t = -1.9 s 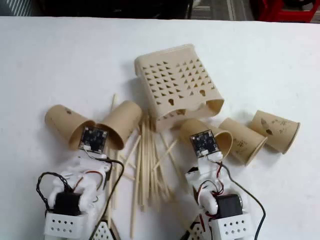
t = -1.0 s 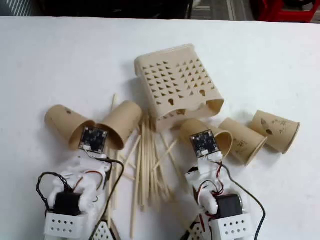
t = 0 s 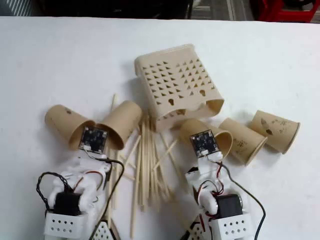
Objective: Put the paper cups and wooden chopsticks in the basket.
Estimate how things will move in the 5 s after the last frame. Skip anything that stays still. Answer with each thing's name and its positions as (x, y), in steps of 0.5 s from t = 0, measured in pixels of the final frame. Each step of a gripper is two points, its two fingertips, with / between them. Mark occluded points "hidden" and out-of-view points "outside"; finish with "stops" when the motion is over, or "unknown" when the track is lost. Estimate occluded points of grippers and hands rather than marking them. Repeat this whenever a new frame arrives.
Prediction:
beige plastic basket: (178, 86) (178, 86) (178, 86) (178, 86) (178, 86) (178, 86) (178, 85) (176, 82) (182, 81) (180, 77) (179, 73)
brown paper cup: (206, 139) (205, 137) (204, 136) (202, 150) (203, 154) stops
left gripper: (95, 146)/(102, 148) (85, 143)/(95, 144) (75, 141)/(88, 141) (71, 140)/(86, 140) stops
right gripper: (198, 152)/(204, 150) (203, 147)/(213, 143) (209, 143)/(221, 137) (216, 130)/(231, 123) (207, 110)/(225, 100) (203, 108)/(223, 98) (208, 105)/(218, 99) (208, 94)/(218, 91) (214, 82)/(224, 81) (213, 76)/(223, 76) (213, 71)/(222, 71)

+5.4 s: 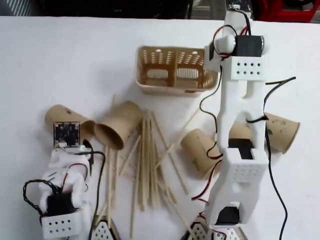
beige plastic basket: (178, 70) (177, 66) (177, 61) stops
brown paper cup: (275, 130) (275, 130) (275, 130) (275, 130) (275, 130) (275, 130) (275, 130) (275, 129) (271, 126) (266, 122) (260, 118)
right gripper: (212, 66)/(221, 67) (210, 60)/(220, 61) (209, 54)/(219, 55) (206, 53)/(223, 53) (231, 67)/(251, 67) (272, 115)/(292, 120) (278, 130)/(299, 138) (281, 129)/(298, 138) (279, 126)/(292, 134) (274, 123)/(285, 130) (270, 120)/(278, 126)

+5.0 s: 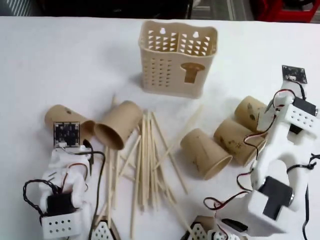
brown paper cup: (260, 118) (270, 107) (282, 91) (265, 55) (230, 33) (211, 35) (196, 49) stops
left gripper: (71, 140)/(86, 140) (71, 140)/(86, 140) (71, 140)/(86, 140) (71, 140)/(86, 140) (71, 140)/(86, 140) (71, 140)/(86, 140) (71, 140)/(86, 140) (71, 140)/(86, 140) (65, 131)/(87, 137) (72, 125)/(94, 137) (84, 115)/(104, 133)
right gripper: (270, 120)/(278, 126) (274, 110)/(282, 114) (274, 94)/(284, 94) (251, 66)/(262, 63) (219, 46)/(229, 42) (202, 46)/(211, 41) (189, 44)/(212, 37) (199, 61)/(220, 51) (235, 95)/(259, 93) (246, 124)/(270, 126) (244, 135)/(267, 137)

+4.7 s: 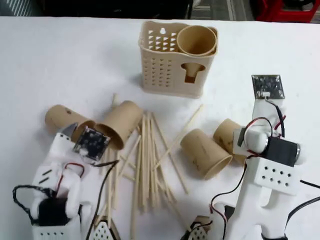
brown paper cup: (119, 125) (119, 125) (121, 122) (123, 121) (136, 109) (163, 77) (187, 51) (195, 46) (198, 40) (197, 44) (197, 45)
left gripper: (78, 123)/(98, 139) (88, 109)/(108, 130) (106, 107)/(117, 127) (112, 106)/(120, 122) (121, 94)/(130, 106) (147, 66)/(155, 76) (169, 42)/(177, 51) (177, 37)/(185, 45) (180, 30)/(188, 38) (173, 23)/(189, 32) (164, 12)/(188, 21)
right gripper: (244, 134)/(267, 136) (243, 135)/(267, 138) (243, 136)/(266, 142) (242, 138)/(263, 146) (242, 139)/(261, 149) stops

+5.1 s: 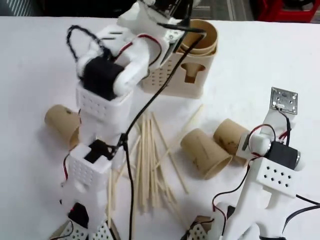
brown paper cup: (238, 142) (238, 142) (242, 131) (260, 112) (256, 95) (246, 75) (237, 52) (226, 31) (223, 28) (222, 20) (211, 23)
left gripper: (162, 10)/(188, 19) (113, 13)/(144, 22) (59, 14)/(97, 17) (36, 27)/(77, 28) (43, 73)/(79, 77) (66, 110)/(91, 113) (77, 124)/(96, 127) (77, 128)/(97, 131) stops
right gripper: (242, 139)/(261, 149) (241, 143)/(257, 149) (245, 137)/(254, 139) (253, 121)/(264, 121) (245, 106)/(258, 105) (235, 87)/(249, 86) (225, 59)/(239, 58) (213, 30)/(226, 29) (206, 33)/(219, 29) (201, 24)/(214, 20) (194, 27)/(206, 22)

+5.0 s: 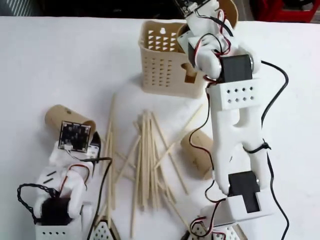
brown paper cup: (211, 23) (197, 37) (197, 41) stops
brown paper cup: (206, 154) (206, 154) (206, 154) (206, 154) (205, 154) (203, 153) (196, 151) (187, 143) stops
left gripper: (77, 128)/(97, 131) (77, 128)/(97, 131) (77, 128)/(97, 131) (77, 128)/(97, 130) (77, 128)/(97, 130) (77, 128)/(97, 130) (77, 128)/(97, 130) (73, 125)/(94, 128) (65, 121)/(84, 125) (63, 122)/(87, 134) (61, 119)/(80, 133)
right gripper: (194, 27)/(206, 22) (189, 32)/(211, 24) (194, 57)/(216, 45) (203, 97)/(221, 83) (211, 151)/(221, 135) (204, 161)/(212, 147) (197, 154)/(205, 143) (193, 142)/(202, 136) (192, 140)/(201, 134) stops

